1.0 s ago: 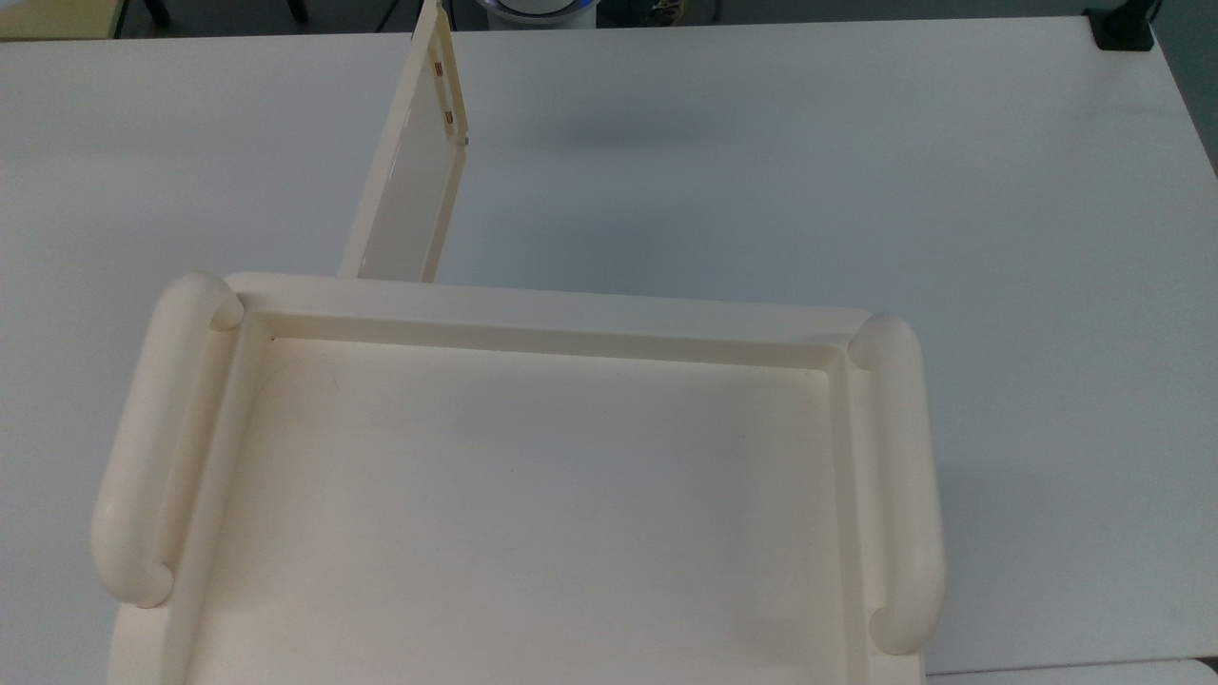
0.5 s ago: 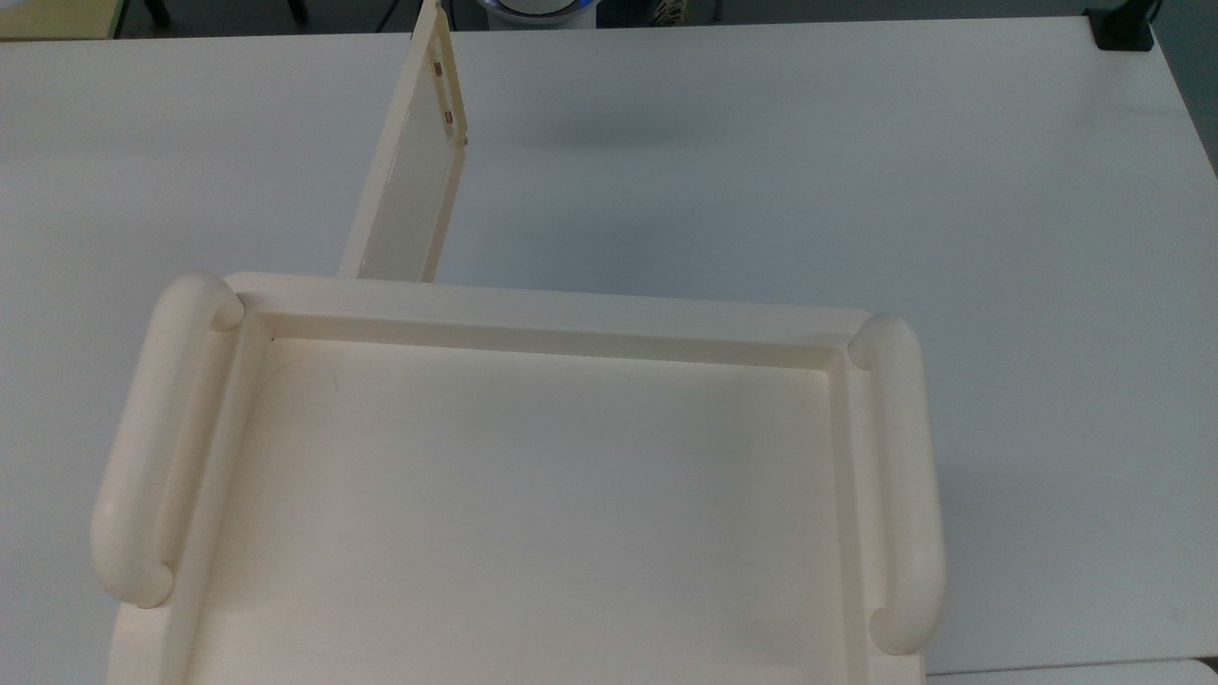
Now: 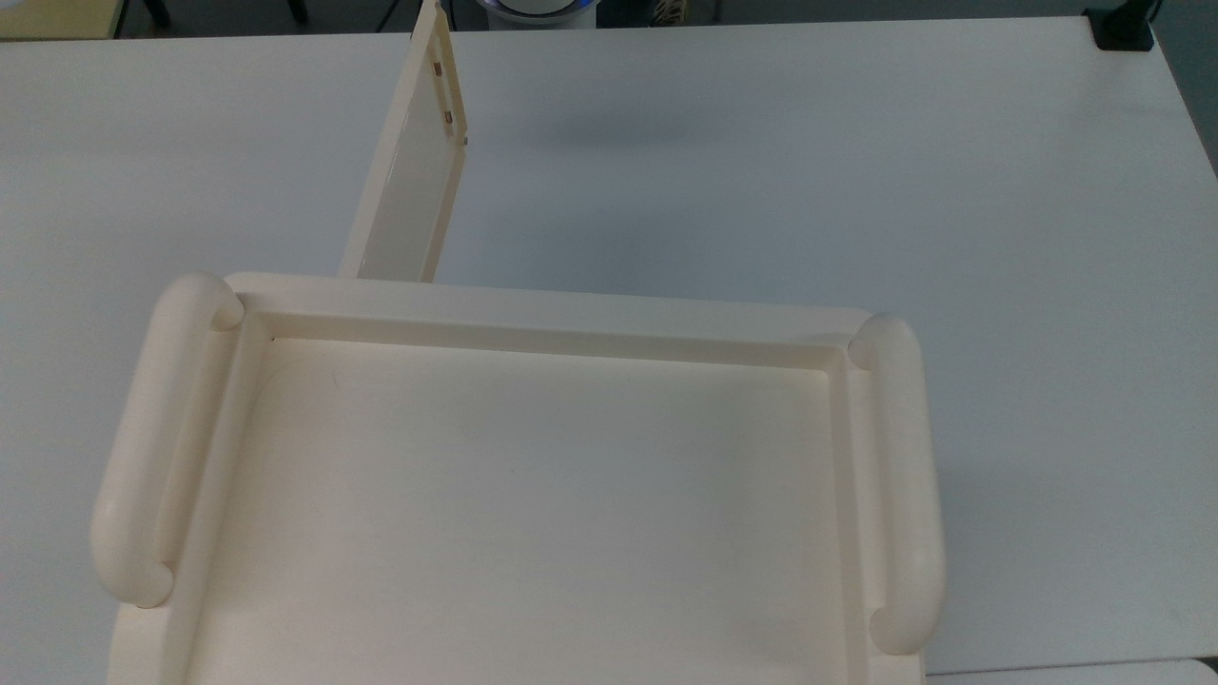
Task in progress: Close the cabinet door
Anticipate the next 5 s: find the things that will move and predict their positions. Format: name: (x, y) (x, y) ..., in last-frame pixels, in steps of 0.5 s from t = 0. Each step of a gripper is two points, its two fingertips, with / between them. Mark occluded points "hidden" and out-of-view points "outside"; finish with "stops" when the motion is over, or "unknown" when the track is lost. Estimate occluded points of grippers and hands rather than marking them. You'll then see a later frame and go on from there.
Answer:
cream cabinet door: (411, 194) (411, 194) (411, 194) (411, 194) (412, 194) (430, 201) (476, 218) (542, 271) (567, 329) hidden hidden
gripper: outside outside outside (420, 3)/outside (349, 92)/(358, 87) (389, 147)/(398, 143) (472, 189)/(478, 187) (610, 236)/(615, 234) (687, 325)/(693, 324) (691, 382)/(697, 381) (683, 403)/(689, 402)

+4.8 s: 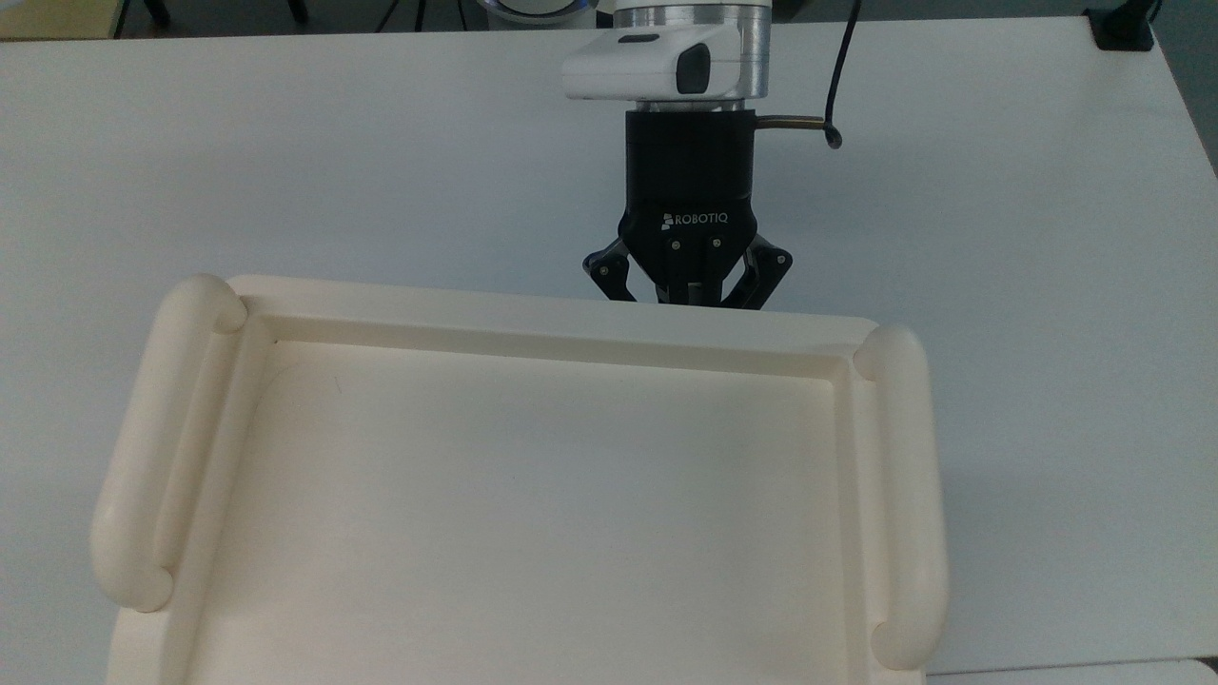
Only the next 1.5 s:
gripper: (682, 401)/(688, 401) (678, 381)/(684, 380) (596, 204)/(629, 202) (503, 40)/(613, 35)

